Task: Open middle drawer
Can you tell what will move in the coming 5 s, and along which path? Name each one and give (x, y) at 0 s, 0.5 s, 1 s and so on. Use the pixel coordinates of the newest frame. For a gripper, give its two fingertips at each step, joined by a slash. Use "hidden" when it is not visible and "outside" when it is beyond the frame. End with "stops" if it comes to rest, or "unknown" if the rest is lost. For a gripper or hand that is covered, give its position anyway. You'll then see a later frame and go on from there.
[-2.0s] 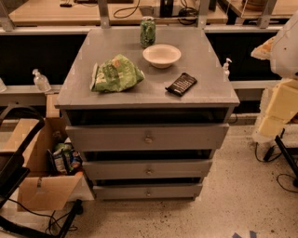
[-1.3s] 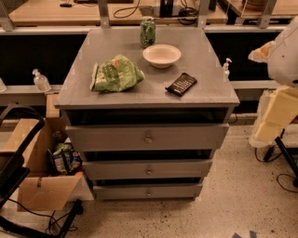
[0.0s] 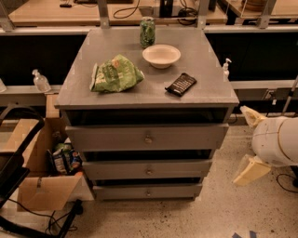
robot gripper: (241, 108)/(235, 182) (239, 111)/(229, 183) (230, 124)/(216, 188) (224, 133)/(207, 191) (223, 135)/(206, 190) (221, 139)/(208, 195) (222, 151)/(214, 207) (214, 154)/(208, 207) (206, 157)/(203, 208) (198, 157)/(199, 206) (192, 155)/(196, 203)

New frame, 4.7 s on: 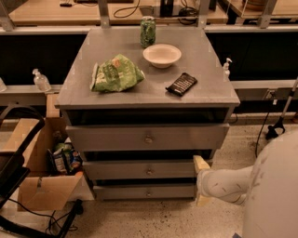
gray wooden drawer with round knob: (148, 162) (148, 162) (148, 162) (148, 162) (148, 162) (148, 164) (148, 166) (148, 168) (148, 170) (148, 172) (148, 174)
robot gripper: (195, 156)/(197, 205) (190, 154)/(196, 202) (188, 154)/(195, 197) (188, 155)/(194, 191) (190, 159)/(193, 173) (195, 163)/(198, 175) (198, 166)/(200, 179) (199, 170)/(202, 182) (201, 174)/(203, 186) (201, 176)/(203, 188) (202, 180)/(204, 192)

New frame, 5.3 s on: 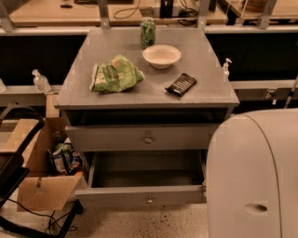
gray wooden drawer with round knob: (147, 177) (147, 181) (147, 185) (147, 186) (147, 189) stops
robot gripper: (203, 184)/(205, 194) (204, 190)/(206, 201) (206, 197)/(208, 209) (206, 199)/(208, 211) (207, 204)/(209, 216) (207, 204)/(209, 216) (207, 204)/(209, 216) (206, 202)/(211, 219) (206, 198)/(216, 231) (204, 194)/(219, 236) (202, 190)/(218, 236)

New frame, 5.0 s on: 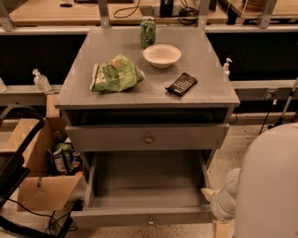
robot gripper: (202, 190)/(218, 236) (193, 195)/(208, 236) (191, 200)/(205, 236) (190, 205)/(200, 236) (190, 208)/(200, 236) (190, 209)/(202, 236) (190, 209)/(202, 236) (190, 209)/(202, 236) (190, 209)/(202, 236) (190, 209)/(202, 236) (190, 209)/(203, 236)

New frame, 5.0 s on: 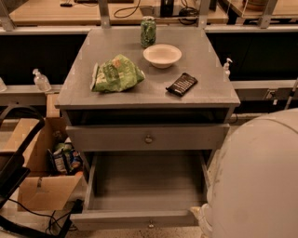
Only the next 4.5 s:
robot gripper: (190, 209)/(203, 236) (191, 201)/(206, 236) (191, 201)/(205, 236) (191, 205)/(203, 236) (193, 208)/(201, 234) (194, 210)/(201, 230) (194, 210)/(201, 229) (194, 210)/(201, 229) (194, 210)/(201, 229) (194, 210)/(203, 236)

